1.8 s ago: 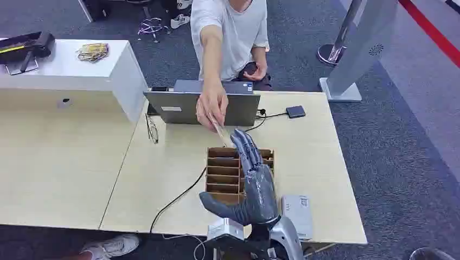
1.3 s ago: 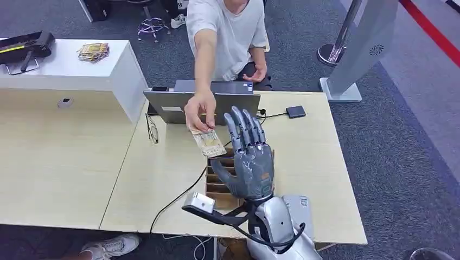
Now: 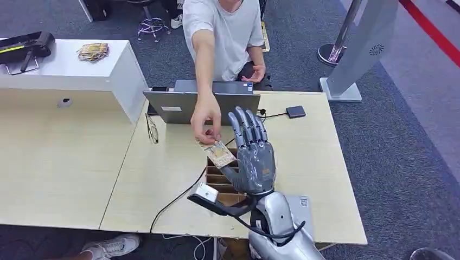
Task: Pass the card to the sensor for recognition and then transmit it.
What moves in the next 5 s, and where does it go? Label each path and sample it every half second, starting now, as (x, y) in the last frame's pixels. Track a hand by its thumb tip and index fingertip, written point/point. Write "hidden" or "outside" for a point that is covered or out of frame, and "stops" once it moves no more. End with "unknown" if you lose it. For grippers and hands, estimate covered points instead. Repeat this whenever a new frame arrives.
yellow printed card: (218, 153) (224, 149) (226, 144) (224, 154) (222, 165) (224, 180) (233, 192) (249, 194) (261, 195) (270, 195) (288, 199)
robot hand: (221, 166)/(231, 113) (224, 157)/(228, 126) (230, 147)/(230, 140) (229, 157)/(228, 149) (227, 167)/(225, 158) (231, 181)/(229, 171) (241, 192)/(239, 181) (256, 195)/(256, 184) (268, 195)/(267, 185) (277, 195)/(277, 186) (293, 200)/(295, 191)
human hand on the left: (213, 140)/(218, 140) (218, 139)/(224, 139) (219, 136)/(229, 132) (247, 107)/(255, 104) (275, 78)/(281, 77) (279, 81)/(285, 82) (279, 87)/(285, 90) (282, 87)/(288, 90) (286, 87)/(292, 90) stops
human hand on the right: (254, 68)/(242, 78) (254, 68)/(242, 78) (254, 68)/(242, 78) (252, 69)/(241, 76) (251, 69)/(240, 73) (250, 73)/(238, 77) (249, 76)/(237, 80) outside outside outside outside

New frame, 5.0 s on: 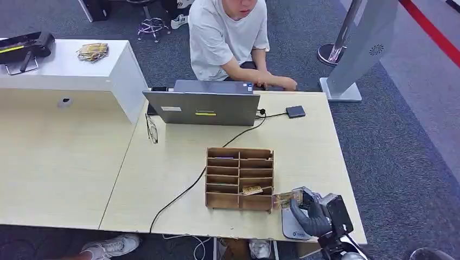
yellow printed card: (288, 199) (297, 201) (308, 205) (317, 209) (316, 210) (306, 213) (293, 221) (291, 216) (297, 211) (302, 207) (307, 203)
robot hand: (293, 200)/(295, 191) (302, 203)/(304, 193) (313, 206)/(314, 196) (322, 210)/(323, 200) (321, 211)/(322, 200) (312, 214)/(313, 203) (298, 222)/(300, 210) (296, 217)/(298, 206) (302, 212)/(302, 201) (307, 208)/(307, 198) (310, 205)/(312, 195)

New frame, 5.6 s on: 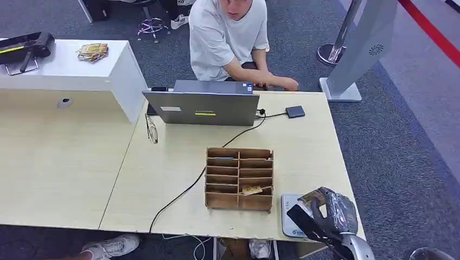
yellow printed card: (313, 198) (313, 190) (309, 193) (302, 203) (300, 208) (304, 205) (308, 201) (311, 196) (304, 198) stops
robot hand: (314, 201)/(317, 192) (315, 192)/(316, 185) (312, 195)/(313, 187) (307, 204)/(306, 195) (305, 208)/(305, 198) (307, 206)/(309, 197) (309, 203)/(312, 194) (311, 197)/(315, 189) (305, 199)/(309, 190) (302, 202)/(306, 191) (303, 202)/(307, 193)
human hand on the left: (290, 88)/(296, 91) (290, 88)/(296, 91) (288, 87)/(294, 90) (285, 86)/(290, 88) stops

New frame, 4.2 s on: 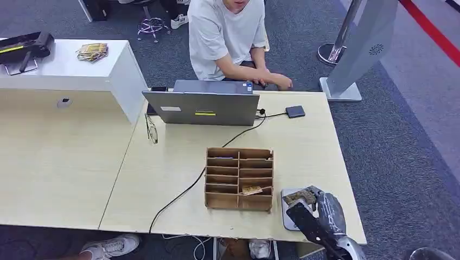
yellow printed card: (300, 199) (303, 199) (305, 199) (307, 198) (305, 190) (303, 181) (296, 168) (266, 139) (242, 119) (227, 106) (217, 96)
robot hand: (302, 201)/(306, 190) (302, 202)/(306, 192) (303, 203)/(307, 193) (303, 201)/(307, 193) (304, 193)/(307, 185) (304, 184)/(306, 176) (298, 170)/(300, 163) (269, 141)/(271, 133) (245, 123)/(247, 114) (227, 114)/(231, 99) (209, 127)/(223, 84)
human hand on the left: (286, 85)/(290, 88) (286, 85)/(290, 88) (285, 85)/(289, 88) (285, 84)/(290, 87) (288, 79)/(293, 79) (291, 74)/(297, 71) (298, 68)/(304, 64) (285, 71)/(290, 80) (246, 83)/(246, 105) (236, 86)/(231, 98) (224, 74)/(216, 94)
human hand on the right: (257, 78)/(248, 82) (257, 78)/(248, 82) (257, 78)/(248, 82) (257, 78)/(248, 81) (258, 76)/(249, 79) (258, 74)/(249, 77) (258, 72)/(249, 75) stops

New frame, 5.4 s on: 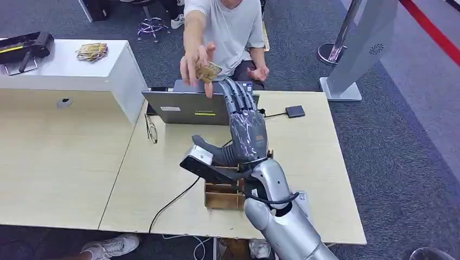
yellow printed card: (208, 71) (255, 44) hidden (249, 70) hidden hidden hidden hidden (258, 74) stops
robot hand: (194, 138)/(220, 81) (192, 160)/(219, 102) (198, 174)/(220, 118) (211, 174)/(223, 124) (220, 173)/(230, 126) (228, 173)/(236, 128) (235, 173)/(242, 129) (241, 173)/(246, 131) (246, 172)/(250, 132) (249, 169)/(252, 135) (252, 167)/(254, 137)
human hand on the left: (212, 49)/(205, 65) (260, 44)/(257, 61) (255, 63)/(259, 72) (251, 66)/(254, 76) (254, 67)/(258, 77) (258, 67)/(262, 78) (254, 60)/(258, 68) (245, 47)/(251, 50) (242, 45)/(248, 45) (246, 59)/(252, 61) (251, 73)/(257, 77)
human hand on the right: (257, 70)/(248, 70) (250, 66)/(240, 70) (250, 69)/(238, 75) (252, 66)/(243, 74) (254, 67)/(245, 75) (256, 68)/(247, 76) (256, 69)/(247, 76) (256, 69)/(244, 76) (255, 69)/(244, 76) (253, 68)/(247, 76) (252, 66)/(250, 77)

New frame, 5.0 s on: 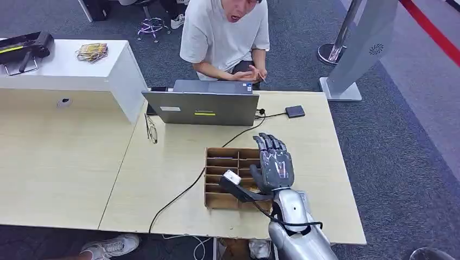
yellow printed card: (259, 75) (259, 74) (252, 71) (247, 68) (247, 68) (247, 68) (246, 68) (244, 69) stops
thin card: (257, 159) (257, 159) (257, 159) (256, 157) (256, 153) (255, 149) (251, 140) (243, 127) (235, 113) (223, 109) (209, 107)
robot hand: (252, 167)/(254, 137) (252, 168)/(254, 139) (254, 167)/(255, 146) (254, 163)/(255, 149) (253, 157)/(254, 146) (252, 152)/(254, 143) (248, 142)/(250, 134) (241, 129)/(244, 121) (235, 116)/(238, 108) (222, 119)/(229, 96) (208, 126)/(218, 84)
human hand on the left: (251, 73)/(257, 77) (251, 72)/(256, 77) (246, 72)/(250, 77) (242, 72)/(246, 76) (242, 70)/(246, 75) (242, 68)/(246, 74) (239, 72)/(242, 82) (233, 79)/(236, 97) (227, 87)/(230, 111) (218, 95)/(225, 113) (208, 103)/(220, 112)
human hand on the right: (252, 66)/(250, 77) (251, 66)/(251, 76) (248, 65)/(242, 71) (247, 64)/(236, 68) (246, 64)/(236, 69) (246, 63)/(236, 69) (244, 64)/(235, 70) (242, 64)/(232, 71) (240, 65)/(230, 72) stops

